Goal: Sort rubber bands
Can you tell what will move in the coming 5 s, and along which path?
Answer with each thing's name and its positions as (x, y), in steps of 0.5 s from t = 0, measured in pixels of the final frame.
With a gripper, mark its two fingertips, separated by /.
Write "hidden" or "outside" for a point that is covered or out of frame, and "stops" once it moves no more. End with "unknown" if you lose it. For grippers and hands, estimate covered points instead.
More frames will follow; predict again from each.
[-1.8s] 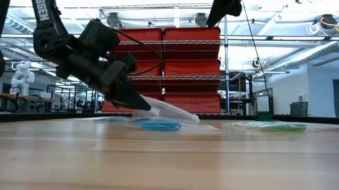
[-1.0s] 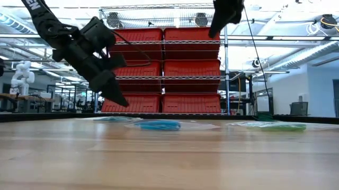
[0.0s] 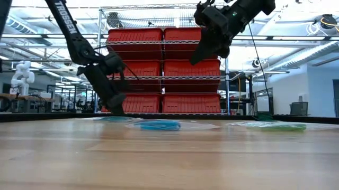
clear bag of teal rubber bands: (110, 119) (132, 120) (132, 101) (103, 114) (96, 119) (93, 111) (93, 94) (95, 80) (99, 79) (104, 77) (109, 80)
robot's left gripper: (121, 118)/(123, 119) (124, 116)/(124, 116) (133, 78)/(133, 78) (126, 35)/(126, 35) (117, 40)/(117, 40) (110, 33)/(110, 33) (108, 33)/(108, 33) (105, 20)/(105, 20) (116, 42)/(109, 35) (115, 35)/(112, 32) (112, 41)/(111, 40)
robot's right gripper: (189, 61)/(191, 63) (189, 61)/(190, 63) (174, 59)/(176, 61) (159, 41)/(161, 48) (131, 99)/(133, 94) (98, 126)/(96, 118) (91, 113)/(91, 113) (117, 41)/(117, 41) (123, 35)/(123, 35) stops

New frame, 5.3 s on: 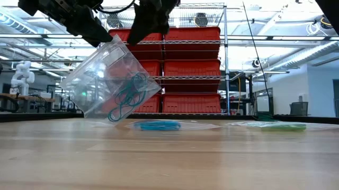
clear bag of blue rubber bands: (169, 125) (169, 125) (169, 125) (169, 125) (169, 125) (169, 125) (169, 125) (168, 125) (167, 125) (156, 125) (177, 124)
clear bag of teal rubber bands: (110, 81) (133, 89) (137, 115) (136, 125) (134, 125) (133, 125) (132, 125) (128, 125) (127, 125) (90, 125) (106, 125)
robot's left gripper: (112, 42)/(112, 41) (112, 42)/(112, 42) (107, 49)/(107, 49) (105, 51)/(105, 51) (105, 52)/(105, 52) (105, 52)/(105, 52) (105, 52)/(105, 52) (104, 52)/(104, 52) (104, 72)/(104, 72) (107, 68)/(107, 68) (101, 63)/(100, 63)
robot's right gripper: (128, 41)/(130, 43) (115, 40)/(117, 43) (174, 80)/(174, 82) (195, 135)/(192, 132) (193, 124)/(191, 119) (196, 118)/(194, 112) (189, 120)/(186, 115) (173, 121)/(171, 116) (180, 119)/(180, 119) (142, 105)/(142, 105) (196, 124)/(196, 124)

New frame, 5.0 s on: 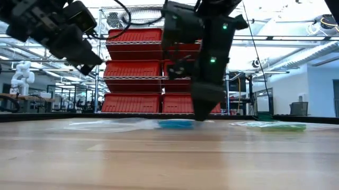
clear bag of blue rubber bands: (177, 124) (191, 124) stops
clear bag of teal rubber bands: (106, 125) (112, 125) (113, 125) (113, 125) (113, 125) (115, 124) (115, 124) (114, 123) (114, 123) (115, 121) (124, 95)
robot's left gripper: (101, 63)/(100, 63) (74, 121)/(74, 121) (99, 109)/(99, 109) (102, 66)/(102, 66) (63, 104)/(63, 104) (79, 123)/(79, 123) (96, 87)/(96, 87) (97, 62)/(97, 62) (91, 58)/(91, 58) (90, 58)/(90, 58) (95, 30)/(95, 30)
robot's right gripper: (196, 124)/(196, 124) (171, 112)/(171, 112) (129, 121)/(129, 121) (135, 107)/(135, 107) (135, 111)/(135, 111) (137, 114)/(137, 114) (138, 117)/(138, 117) (109, 80)/(110, 81) (110, 114)/(116, 116) (102, 124)/(103, 124) (110, 78)/(110, 78)

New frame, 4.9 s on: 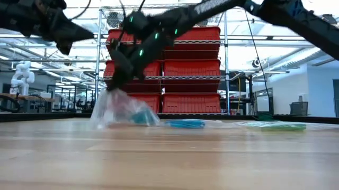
clear bag of teal rubber bands: (123, 109) (127, 40) (135, 23) (138, 16) (139, 13) (142, 23) (146, 55) (148, 71) (148, 73) (147, 75) (134, 79)
robot's left gripper: (95, 38)/(95, 38) (94, 14)/(94, 14) (103, 24)/(103, 19) (116, 19)/(120, 11) (119, 17)/(120, 15) (120, 19)/(120, 19) (119, 55)/(119, 55) (114, 65)/(114, 65) (114, 65)/(114, 65) (114, 66)/(114, 66) (113, 55)/(113, 55)
robot's right gripper: (106, 90)/(106, 90) (128, 17)/(128, 17) outside outside outside outside (156, 5)/(157, 9) (107, 44)/(110, 46) (106, 50)/(108, 51) (109, 57)/(109, 57) (125, 52)/(125, 52)

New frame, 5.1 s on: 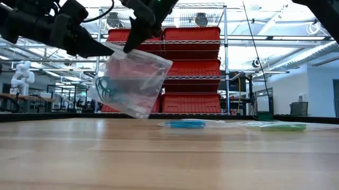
clear bag of teal rubber bands: (130, 80) (126, 83) (126, 83) (125, 84) (125, 85) (125, 84) (124, 83) (119, 93) (112, 111) (108, 122) (108, 122)
robot's left gripper: (113, 53)/(113, 53) (111, 53)/(111, 53) (110, 56)/(110, 56) (110, 56)/(110, 56) (110, 56)/(110, 56) (110, 56)/(110, 56) (108, 52)/(108, 52) (95, 81)/(95, 81) (92, 87)/(92, 85) (94, 80)/(94, 76) (122, 58)/(122, 58)
robot's right gripper: (128, 52)/(128, 52) (143, 59)/(143, 59) (126, 43)/(129, 45) (118, 53)/(119, 54) (126, 59)/(127, 59) (142, 63)/(142, 63) (160, 69)/(160, 69) (166, 71)/(167, 72) (178, 76)/(179, 77) (188, 85)/(188, 85) (213, 57)/(213, 57)

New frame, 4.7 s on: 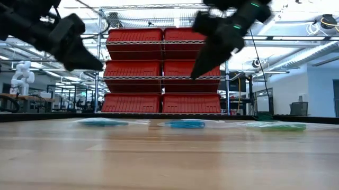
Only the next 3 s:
robot's left gripper: (102, 71)/(103, 67) (116, 50)/(116, 50) (88, 39)/(88, 39) (95, 47)/(95, 47) (94, 62)/(94, 62) stops
robot's right gripper: (191, 77)/(191, 77) (234, 57)/(234, 57) (257, 45)/(257, 45) (256, 45)/(256, 45) (254, 67)/(254, 67) stops

